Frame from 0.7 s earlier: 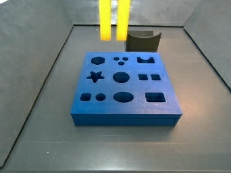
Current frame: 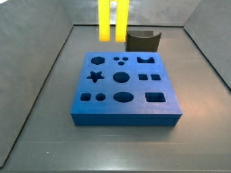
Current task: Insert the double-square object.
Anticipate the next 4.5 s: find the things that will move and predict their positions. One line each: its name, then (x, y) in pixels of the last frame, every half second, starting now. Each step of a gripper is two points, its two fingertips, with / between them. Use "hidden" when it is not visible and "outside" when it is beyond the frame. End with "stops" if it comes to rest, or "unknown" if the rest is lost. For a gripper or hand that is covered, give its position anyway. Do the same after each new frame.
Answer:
yellow double-square peg: (114, 0) (123, 1) (132, 3) (148, 4) (162, 9) (171, 27) (167, 42) (160, 44) (156, 49) (154, 57)
gripper: outside outside outside outside outside (187, 12)/(167, 12) (178, 29)/(159, 28) (173, 30)/(155, 29) (172, 34)/(154, 33) (165, 42)/(148, 41)

